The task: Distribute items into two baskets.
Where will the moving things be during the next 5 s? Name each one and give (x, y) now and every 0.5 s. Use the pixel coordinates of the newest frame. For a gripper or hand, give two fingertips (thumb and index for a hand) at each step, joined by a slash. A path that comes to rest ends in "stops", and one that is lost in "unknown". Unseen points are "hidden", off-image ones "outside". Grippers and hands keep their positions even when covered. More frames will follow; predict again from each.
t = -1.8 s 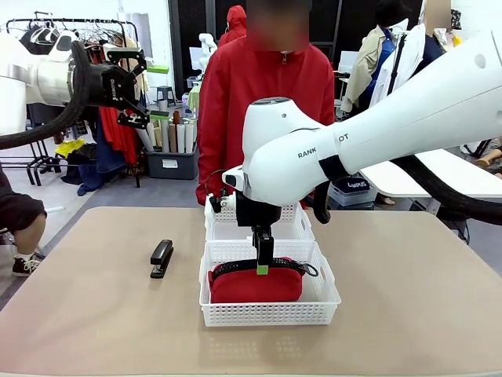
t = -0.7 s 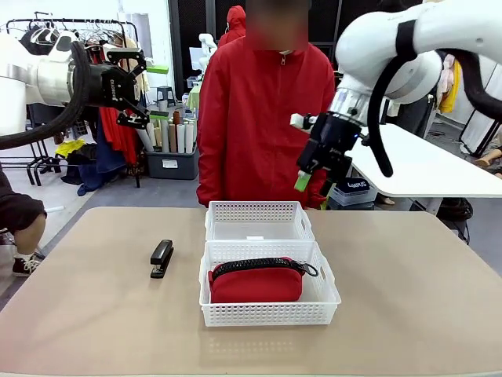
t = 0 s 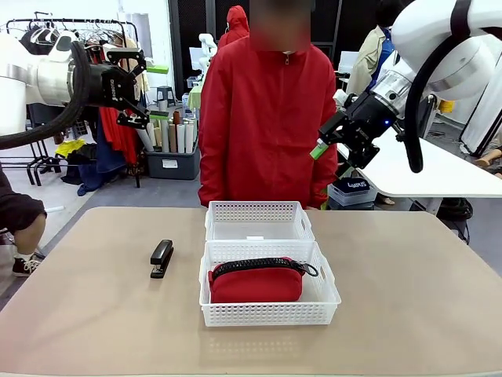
hand on the left: outside outside outside outside outside outside outside outside outside (197, 163)/(191, 169) (190, 188)/(174, 204)
robot's right gripper: (338, 175)/(314, 157) (337, 177)/(313, 158) (348, 136)/(331, 107) (358, 120)/(349, 85) (353, 126)/(353, 88) (352, 117)/(356, 77) stops

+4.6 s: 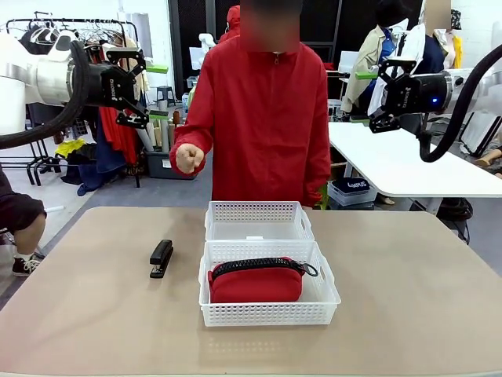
hand on the left: (197, 163)/(191, 169) (188, 194)/(170, 213) (190, 195)/(170, 216) (195, 189)/(176, 209) (198, 187)/(180, 207) (198, 187)/(180, 206) (198, 187)/(180, 206) (198, 187)/(180, 205) (198, 187)/(180, 206) (198, 188)/(181, 208) (199, 189)/(182, 210)
robot's left gripper: (168, 73)/(169, 113) (168, 73)/(169, 113) (168, 73)/(169, 113) (168, 73)/(169, 113) (169, 93)/(160, 129) (152, 135)/(125, 153) (151, 165)/(122, 168) (153, 168)/(125, 170) (149, 187)/(121, 183) (166, 220)/(131, 217) (167, 234)/(132, 232)

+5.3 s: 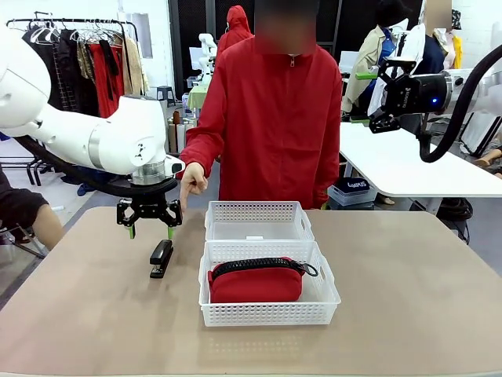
black stapler: (162, 258) (162, 258) (162, 258) (158, 258) (157, 257) (158, 247) (147, 213) (137, 156) (139, 141) (141, 127) (141, 124)
hand on the left: (201, 189)/(184, 211) (201, 190)/(184, 212) (201, 191)/(184, 212) (203, 192)/(184, 212) (204, 191)/(185, 211) (206, 185)/(188, 203) (218, 172)/(210, 174) (217, 201)/(212, 207) outside outside outside
robot's left gripper: (170, 238)/(135, 237) (170, 239)/(135, 238) (170, 255)/(136, 254) (165, 262)/(144, 262) (163, 262)/(151, 261) (165, 251)/(153, 251) (155, 213)/(142, 213) (147, 158)/(134, 157) (145, 124)/(132, 123) stops

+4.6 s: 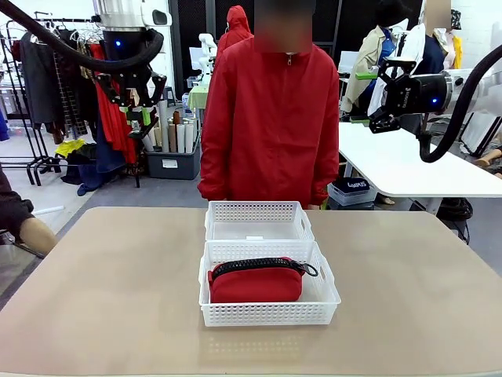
black stapler: (141, 124) (141, 124) (141, 124) (141, 124) (141, 124) (141, 124) (176, 130) (203, 134) (219, 136) (224, 143) (238, 165)
hand on the left: outside outside (247, 156)/(238, 162) (249, 159)/(239, 171) (251, 163)/(241, 183) (253, 167)/(242, 195) (256, 163)/(243, 190) (258, 160)/(244, 186) stops
robot's left gripper: (146, 124)/(133, 123) (146, 124)/(133, 123) (146, 124)/(133, 123) (146, 124)/(133, 123) (146, 124)/(133, 123) (147, 124)/(133, 123) (162, 131)/(153, 129) (199, 138)/(197, 134) (213, 140)/(212, 135) (211, 142)/(210, 137) (230, 167)/(229, 163)

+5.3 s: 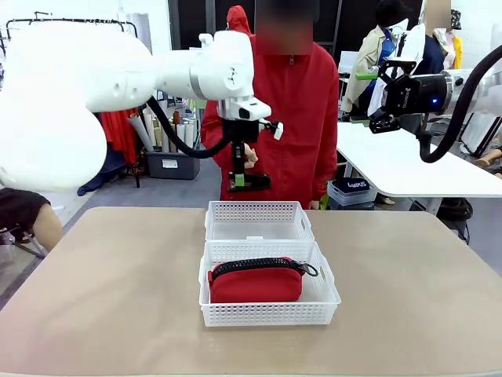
black stapler: (249, 182) (247, 199) (245, 217) (244, 228) stops
hand on the left: (256, 160)/(244, 184) outside outside outside outside outside outside (224, 201)/(218, 207) outside outside outside
robot's left gripper: (240, 184)/(240, 179) (252, 209)/(253, 205) (238, 226)/(238, 221) (237, 230)/(237, 226) (239, 232)/(238, 226) (241, 228)/(238, 216) (241, 214)/(238, 202) (241, 208)/(237, 197) (242, 210)/(238, 198) (245, 205)/(242, 197) (237, 166)/(234, 164)

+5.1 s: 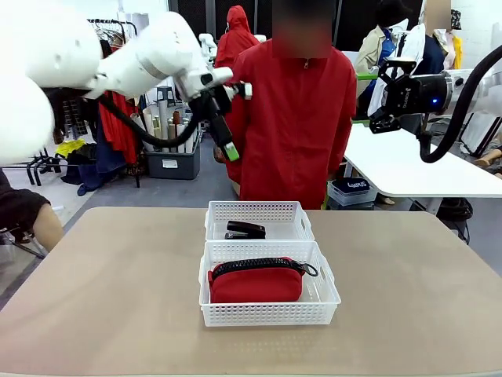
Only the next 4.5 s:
robot's left gripper: (235, 158)/(231, 157) (224, 121)/(216, 129) (208, 127)/(199, 136) (211, 127)/(202, 136) (152, 88)/(153, 118) (139, 94)/(137, 129) (167, 89)/(167, 126) stops

